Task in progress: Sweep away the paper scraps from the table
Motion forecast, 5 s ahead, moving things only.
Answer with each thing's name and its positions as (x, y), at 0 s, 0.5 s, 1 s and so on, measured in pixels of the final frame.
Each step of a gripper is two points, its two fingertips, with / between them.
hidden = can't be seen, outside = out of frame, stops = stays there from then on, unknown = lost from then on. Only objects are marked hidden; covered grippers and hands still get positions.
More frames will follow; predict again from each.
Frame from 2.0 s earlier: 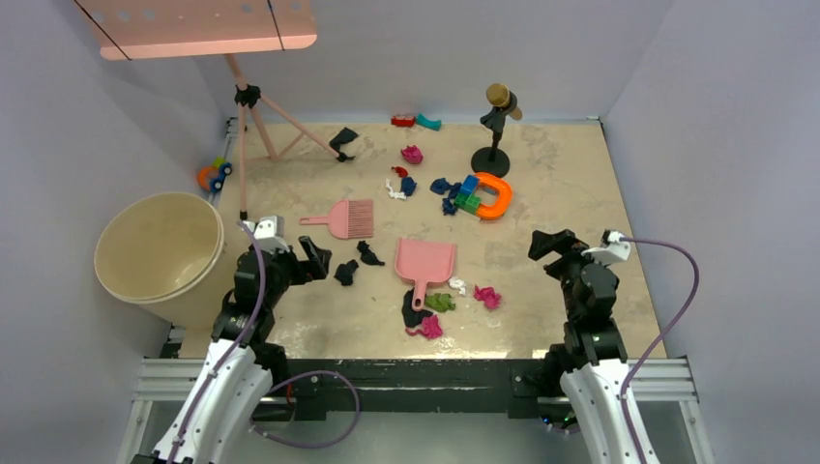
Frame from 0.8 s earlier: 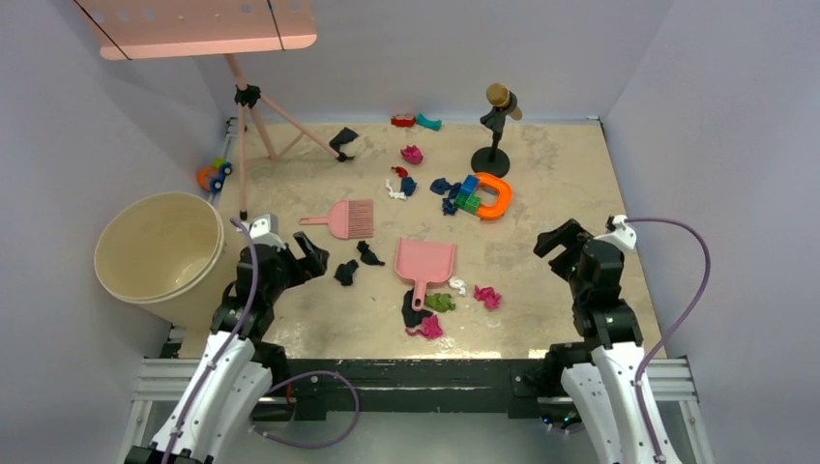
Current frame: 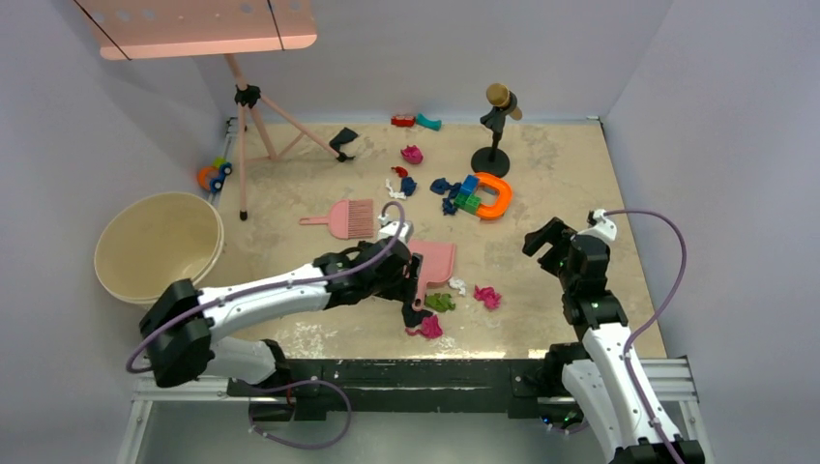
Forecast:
pink dustpan: (424, 267) (425, 267) (429, 267) (392, 268) (348, 270) (304, 272) (294, 279) stops
robot's left gripper: (384, 280)/(415, 288) (409, 282)/(433, 288) (416, 283)/(425, 285) (380, 242)/(390, 242) (302, 267)/(311, 264) (296, 291)/(311, 285) (290, 260)/(325, 244) (300, 239)/(315, 211) (318, 231)/(325, 206) (316, 227)/(320, 206) (325, 230)/(327, 216)

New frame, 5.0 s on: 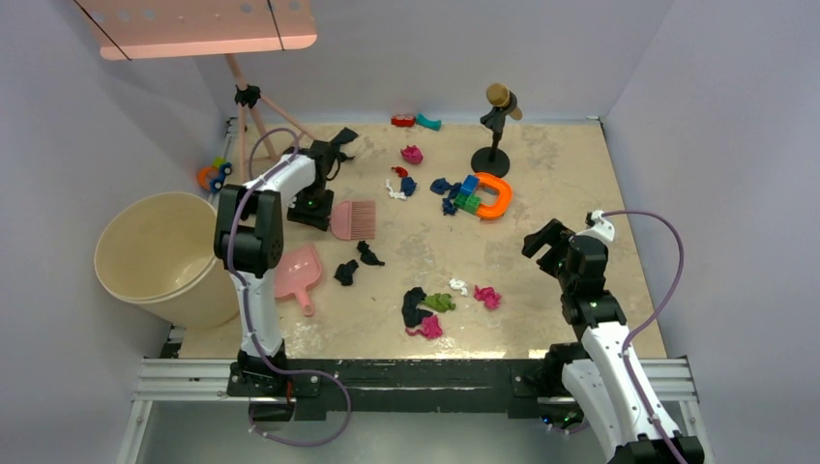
pink hand brush: (347, 219) (350, 223) (393, 200) (406, 220) (419, 260) (421, 262) (421, 265) (427, 261) (433, 262) (458, 252) (475, 243)
robot's left gripper: (325, 230)/(327, 215) (330, 225)/(331, 221) (372, 190)/(374, 185) (402, 196)/(407, 195) (430, 229)/(433, 233) (435, 232)/(438, 237) (437, 239)/(439, 244) (443, 233)/(446, 238) (446, 236)/(449, 241) (442, 226)/(454, 247) (340, 223)/(380, 228)
robot's right gripper: (527, 237)/(554, 253) (526, 237)/(553, 252) (526, 237)/(553, 252) (507, 221)/(535, 230) (462, 198)/(484, 196) (439, 221)/(458, 218) (437, 232)/(453, 230) (444, 226)/(454, 224) (447, 225)/(451, 224) (453, 225)/(455, 225) (494, 219)/(495, 219)

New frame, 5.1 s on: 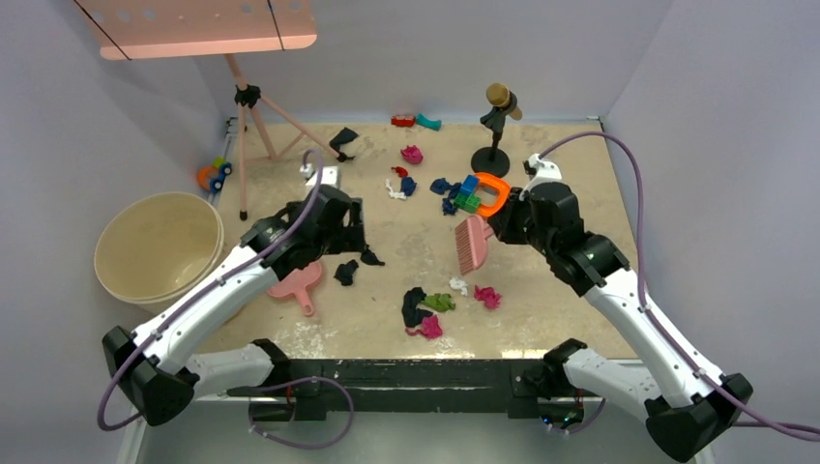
pink dustpan: (292, 276) (292, 276) (292, 276) (293, 272) (295, 268) (296, 264) (296, 263) (297, 262) stops
pink hand brush: (477, 241) (449, 224) (417, 188) (407, 177) (401, 173) (395, 168) (403, 169) (404, 173) (406, 178) (420, 213) (423, 197)
large black paper scrap: (343, 141) (343, 141) (343, 141) (354, 148) (366, 156) (379, 164) (385, 174) (387, 187) (388, 199) (406, 236) (407, 244)
magenta paper scrap: (411, 154) (411, 154) (411, 154) hidden hidden hidden (411, 164) (412, 173) (414, 183) (430, 215) (436, 216)
small red paper scrap: (400, 170) (400, 170) (400, 170) hidden hidden (400, 173) (403, 179) (404, 184) (406, 188) (424, 225) (428, 233)
twisted white paper scrap: (395, 192) (395, 192) (395, 192) (395, 192) (395, 192) (395, 192) (400, 198) (404, 203) (408, 209) (429, 247) (433, 255)
navy paper scrap: (407, 186) (407, 186) hidden hidden hidden (407, 186) (410, 190) (414, 194) (417, 198) (442, 223) (447, 228)
robot's left gripper: (319, 238)/(360, 236) (272, 301)/(304, 282) (292, 309)/(318, 291) (309, 296)/(317, 290) (305, 293)/(313, 288) stops
robot's right gripper: (492, 218)/(493, 218) (468, 201)/(469, 202) (439, 167)/(440, 167) (413, 110)/(414, 111) (381, 116)/(382, 117) (414, 154)/(415, 155) (428, 116)/(429, 117) (423, 138)/(424, 139) (429, 167)/(430, 169) (444, 201)/(445, 202) (452, 169)/(453, 170)

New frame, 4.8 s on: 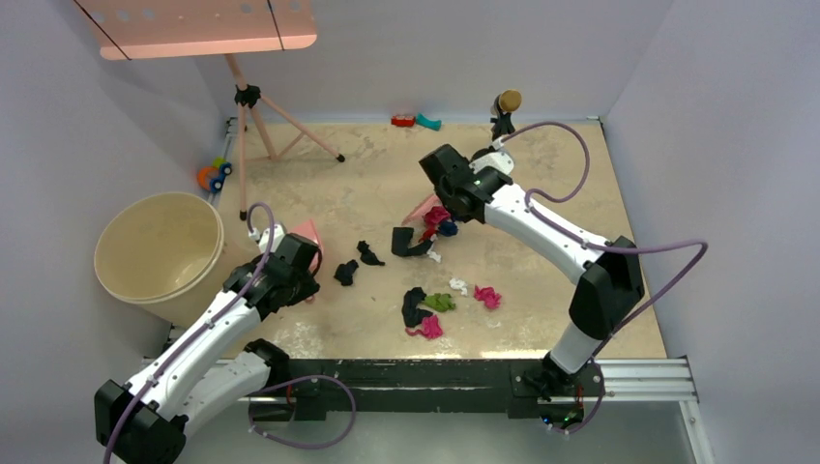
pink dustpan: (296, 256) (297, 255) (299, 253) (300, 253) (299, 253) (301, 252) (302, 249) (281, 238) (268, 232) (277, 229) (309, 228)
pink hand brush: (425, 208) (420, 181) (429, 202) (426, 234) (429, 189) (431, 195) (434, 222) (409, 221) (359, 256) (380, 240) (403, 290)
large black paper scrap: (407, 244) (407, 244) (407, 244) (400, 258) (398, 256) (398, 256) (398, 259) (397, 261) (397, 261) (411, 256) hidden
magenta paper scrap: (436, 217) (436, 215) (435, 222) (437, 243) (437, 244) (437, 244) (442, 252) (448, 260) stops
small red paper scrap: (428, 233) (428, 233) (428, 234) (425, 252) (424, 254) (424, 254) (430, 261) (434, 266) (434, 267) (434, 267) hidden
twisted white paper scrap: (433, 255) (433, 255) (433, 255) (431, 271) (430, 272) (430, 272) (430, 276) (429, 280) stops
navy paper scrap: (447, 228) (447, 228) (446, 238) (441, 263) (441, 264) (441, 264) (443, 269) (445, 276) stops
blue paper scrap: hidden hidden (448, 194) hidden hidden hidden (446, 225) (447, 241) hidden (447, 241) hidden
blue paper scrap: hidden (455, 213) (460, 226) (459, 236) (457, 232) (457, 232) (460, 234) (464, 234) hidden (461, 237) hidden
small black paper scrap: (346, 272) (346, 272) (346, 272) (346, 272) (346, 272) (346, 272) (346, 272) (346, 272) (349, 269) (391, 239) hidden
twisted black paper scrap: (369, 254) (369, 254) (369, 254) (368, 254) (368, 254) (368, 254) (367, 255) (366, 256) (366, 256) (401, 230) hidden
robot's left gripper: (302, 290)/(311, 285) (302, 288)/(311, 284) (304, 287)/(313, 283) (304, 287)/(313, 283) (303, 287)/(312, 283) (304, 287)/(313, 284) (307, 283)/(316, 279) (289, 276)/(298, 272) (271, 279)/(281, 274) (277, 277)/(287, 273) (306, 271)/(316, 268)
robot's right gripper: (451, 188)/(452, 189) (449, 167)/(450, 168) (460, 201)/(460, 202) (455, 224)/(456, 226) (461, 176)/(462, 177) (466, 177)/(467, 179) (449, 211)/(449, 212) (444, 195)/(445, 196) (335, 236)/(336, 236) (378, 214)/(379, 214) (393, 261)/(394, 260)

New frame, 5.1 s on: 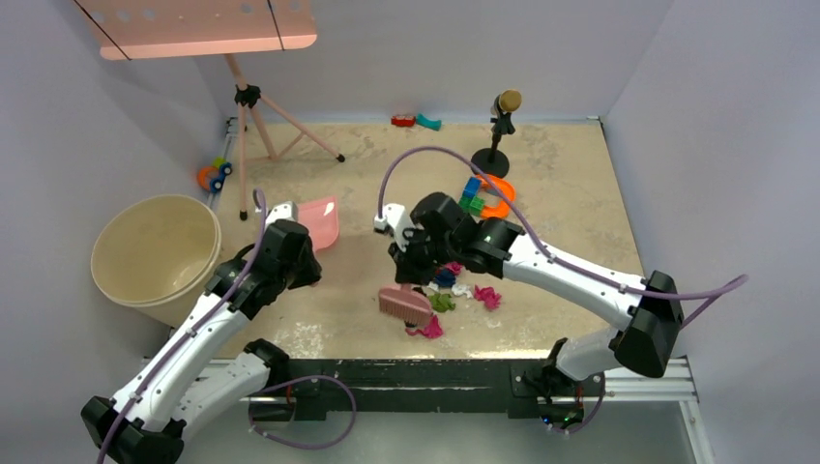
pink dustpan: (314, 228) (320, 229) (331, 231) (340, 233) (347, 247) (354, 260) (362, 268) (370, 266) (374, 265) (372, 262) (367, 257)
pink hand brush: (405, 301) (429, 288) (466, 295) (505, 307) (489, 280) (473, 254) (472, 253) (476, 262) (478, 267) (478, 261) (469, 225)
magenta paper scrap: (451, 264) hidden hidden (461, 235) stops
twisted white paper scrap: (432, 285) hidden hidden (445, 240) stops
navy paper scrap: (445, 277) hidden hidden (439, 254) stops
blue paper scrap: hidden hidden hidden (465, 224) (464, 224) (463, 224) (464, 224) (466, 225) (466, 226) (466, 230) (464, 246)
curved black paper scrap: (414, 308) hidden hidden (430, 249) stops
green paper scrap: (439, 302) (451, 294) (456, 282) (460, 272) (456, 271) (452, 270) stops
magenta paper scrap: (487, 297) (487, 297) (492, 299) (499, 303) (471, 293) (444, 282) (432, 277) stops
magenta paper scrap with tail: (428, 328) (429, 305) (432, 287) (434, 272) stops
robot's left gripper: (309, 270)/(318, 268) (314, 269)/(323, 267) (320, 269)/(329, 267) (331, 273)/(341, 272) (330, 275)/(339, 274) (335, 291)/(345, 291) (341, 298)/(350, 299) (342, 278)/(369, 286) (343, 284)/(370, 290) (350, 288)/(359, 289) (345, 280)/(354, 282)
robot's right gripper: (397, 276)/(398, 275) (420, 269)/(420, 267) (452, 203)/(454, 202) (511, 277)/(513, 277) (503, 267)/(504, 268) (469, 204)/(470, 204) (492, 237)/(494, 237) (499, 251)/(500, 251) (502, 253)/(503, 253) (496, 253)/(497, 253) (477, 194)/(479, 193)

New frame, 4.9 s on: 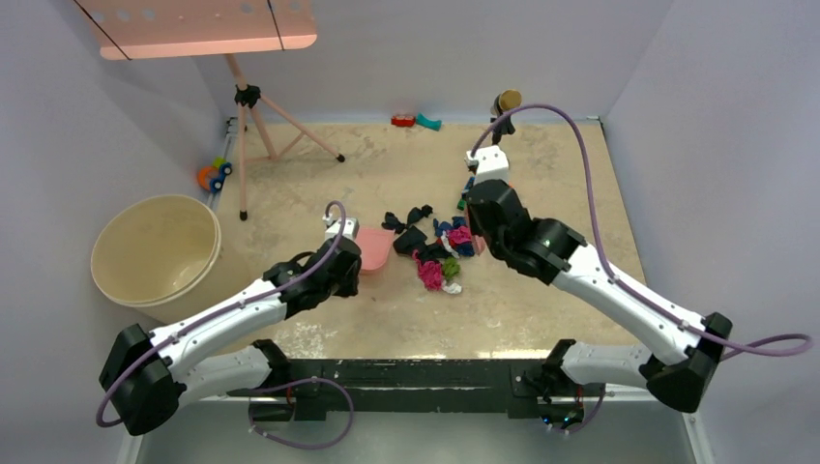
pink dustpan: (368, 254) (369, 269) (379, 269) (384, 266) stops
pink hand brush: (477, 232) (438, 205) (412, 209) (417, 190) (407, 205) (394, 231) (397, 233) (401, 233) (406, 232) (436, 218) (431, 230)
large black paper scrap: (410, 241) (410, 241) (407, 245) (400, 251) (395, 257) (390, 263) stops
magenta paper scrap: (460, 236) (460, 236) (460, 236) (460, 236) (460, 236) (460, 236) (453, 242) (444, 249) (434, 257) (434, 258) (422, 259)
twisted white paper scrap: (446, 242) (446, 242) (446, 243) (445, 247) (445, 247) (445, 247) (439, 255) (432, 265) (425, 274) stops
navy paper scrap: (434, 251) (434, 251) (434, 252) (433, 257) (433, 258) (433, 258) (430, 265) (425, 274) (421, 283) stops
blue paper scrap: (443, 228) (442, 229) (436, 234) (428, 238) (427, 238) (427, 238) (420, 243) (410, 250) (401, 257) stops
blue paper scrap: (464, 246) (465, 248) (465, 249) (465, 249) (465, 249) (465, 249) (459, 254) (452, 262) (444, 269) stops
small black paper scrap: (393, 223) (393, 223) (391, 227) (390, 239) (386, 250) (382, 260) hidden hidden hidden hidden hidden
twisted black paper scrap: (419, 214) (416, 217) (404, 229) (395, 241) (390, 251) (386, 262) hidden hidden hidden hidden hidden
curved black paper scrap: (427, 253) (427, 253) (427, 253) (428, 258) (428, 259) (428, 259) (424, 268) (419, 280) (413, 292) stops
green paper scrap: (450, 268) (450, 268) (450, 268) (450, 269) (450, 269) (450, 269) (448, 274) (447, 280) (445, 286) stops
magenta paper scrap: (432, 277) (432, 277) (432, 277) (432, 280) (432, 281) (432, 281) (433, 287) (436, 295) (438, 303) stops
magenta paper scrap with tail: (428, 270) (428, 270) (428, 271) (428, 275) (428, 276) (428, 276) (428, 284) (429, 295) (429, 306) stops
robot's left gripper: (347, 279)/(356, 280) (343, 295)/(352, 297) (355, 288)/(364, 290) (360, 282)/(369, 285) (359, 285)/(368, 287) (356, 287)/(365, 289) (360, 286)/(368, 289) (360, 293)/(369, 297) (365, 288)/(373, 292) stops
robot's right gripper: (478, 204)/(480, 203) (437, 179)/(438, 178) (398, 210)/(398, 209) (407, 180)/(408, 178) (389, 188)/(389, 187) (375, 221)/(375, 220) (412, 178)/(413, 177) (431, 195)/(432, 194) (403, 208)/(404, 207) (433, 183)/(434, 182) (432, 215)/(433, 214)

